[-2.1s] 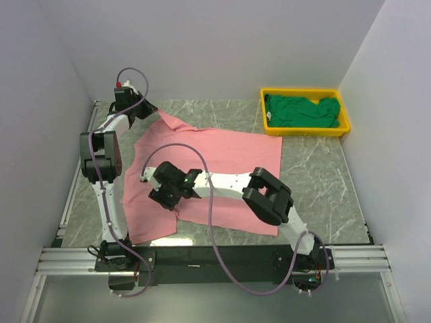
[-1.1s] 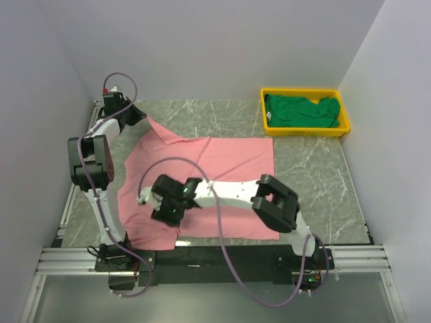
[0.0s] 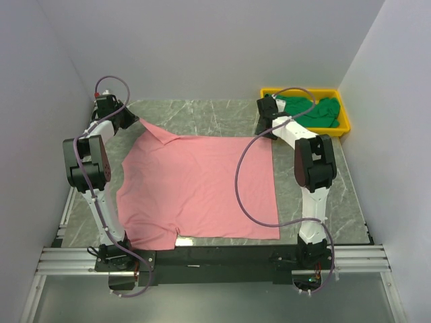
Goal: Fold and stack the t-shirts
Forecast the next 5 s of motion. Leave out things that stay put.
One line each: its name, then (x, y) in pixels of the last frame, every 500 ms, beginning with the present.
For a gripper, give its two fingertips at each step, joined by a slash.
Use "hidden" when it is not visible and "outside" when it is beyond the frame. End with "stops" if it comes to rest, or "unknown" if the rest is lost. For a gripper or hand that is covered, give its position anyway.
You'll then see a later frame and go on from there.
robot's left gripper: (138, 118)/(138, 118) (139, 120)/(139, 120) (132, 127)/(132, 127) (124, 133)/(124, 133) (115, 135)/(115, 135) (116, 134)/(116, 134) (117, 134)/(117, 134) (122, 121)/(122, 121) (127, 115)/(127, 115) (123, 118)/(123, 118) (122, 130)/(122, 130)
robot's right gripper: (261, 135)/(271, 137) (263, 133)/(271, 137) (261, 139)/(269, 143) (251, 126)/(259, 130) (250, 132)/(258, 135) (247, 132)/(255, 135) (251, 134)/(252, 135) (260, 135)/(260, 135) (265, 132)/(265, 132) (270, 133)/(270, 133) (273, 141)/(273, 141)

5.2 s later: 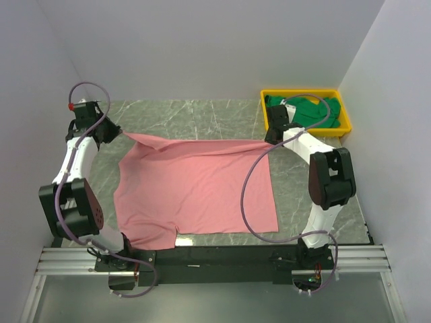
pink t-shirt: (191, 188) (191, 192) (191, 194) stops
robot's left gripper: (121, 131)/(121, 131) (116, 148)/(116, 148) (119, 161)/(119, 161) (121, 163)/(121, 163) (121, 165)/(121, 165) (129, 184)/(129, 184) (135, 193)/(135, 193) (135, 185)/(135, 185) (140, 190)/(140, 190) (144, 199)/(144, 199) (130, 196)/(136, 179)
robot's right gripper: (274, 141)/(274, 141) (271, 150)/(271, 150) (269, 155)/(269, 155) (266, 161)/(277, 165) (267, 160)/(279, 164) (263, 164)/(275, 168) (261, 164)/(273, 168) (258, 161)/(270, 165) (258, 161)/(270, 164) (258, 161)/(270, 164) (263, 160)/(274, 165)

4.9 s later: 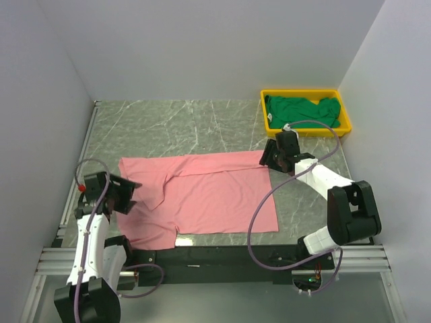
robot's left gripper: (135, 201)/(140, 185) (114, 169)/(119, 159) (118, 172)/(126, 161) (120, 169)/(126, 162) (124, 164)/(124, 164) (120, 159)/(120, 159) (111, 156)/(119, 145) (129, 165)/(145, 154) (165, 182)/(173, 181) (160, 184)/(166, 185) (152, 181)/(158, 182)
robot's right gripper: (261, 161)/(273, 165) (268, 153)/(277, 159) (264, 152)/(272, 158) (262, 151)/(269, 157) (263, 153)/(267, 155) (269, 152)/(269, 152) (269, 151)/(274, 154) (234, 165)/(243, 166) (237, 179)/(250, 180) (240, 184)/(253, 184) (241, 183)/(253, 184)

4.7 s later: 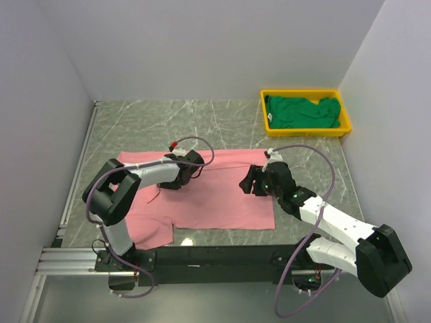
robot's left gripper: (159, 185)/(164, 185) (148, 178)/(154, 179) (137, 170)/(145, 171) (143, 165)/(153, 163) (153, 184)/(160, 180) (150, 173)/(156, 169) (151, 163)/(157, 159) (145, 180)/(152, 175) (149, 183)/(154, 178) (151, 178)/(152, 176) (154, 178)/(154, 178)

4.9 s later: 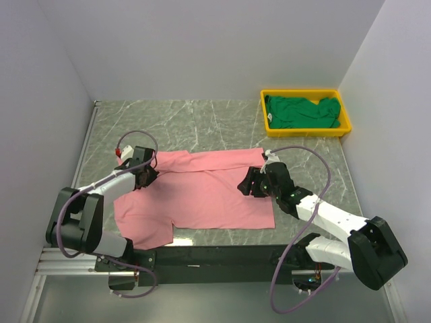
robot's left gripper: (153, 177)/(153, 177) (168, 181)/(168, 181) (174, 185)/(179, 180) (139, 192)/(145, 181) (133, 200)/(139, 188) (136, 198)/(141, 188) (136, 198)/(141, 188) (135, 196)/(140, 187) (137, 199)/(141, 190) (136, 197)/(143, 187) (137, 196)/(143, 186)
robot's right gripper: (238, 186)/(249, 187) (238, 186)/(249, 187) (238, 186)/(249, 187) (209, 184)/(216, 184) (180, 182)/(187, 183) (174, 182)/(179, 183) (174, 182)/(175, 182) (176, 182)/(176, 182) stops

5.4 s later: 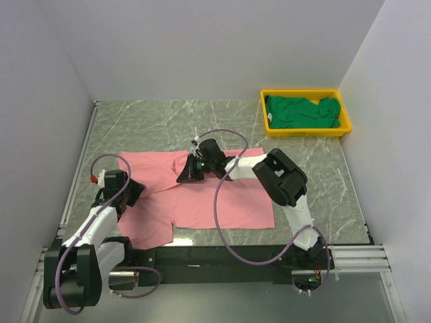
robot's left gripper: (138, 194)/(144, 186) (140, 193)/(144, 187) (143, 194)/(144, 194) (145, 199)/(146, 199) (145, 195)/(146, 194) (149, 203)/(149, 202) (136, 194)/(143, 181) (132, 167)/(137, 161) (122, 168)/(127, 163) (116, 170)/(126, 159) (133, 158)/(147, 148)
robot's right gripper: (178, 181)/(178, 181) (178, 180)/(178, 180) (179, 180)/(179, 180) (181, 180)/(181, 180) (182, 178)/(182, 178) (182, 178)/(182, 178) (198, 168)/(205, 169) (247, 148)/(253, 151) (253, 154)/(259, 157) (253, 154)/(258, 157) (233, 158)/(239, 159)

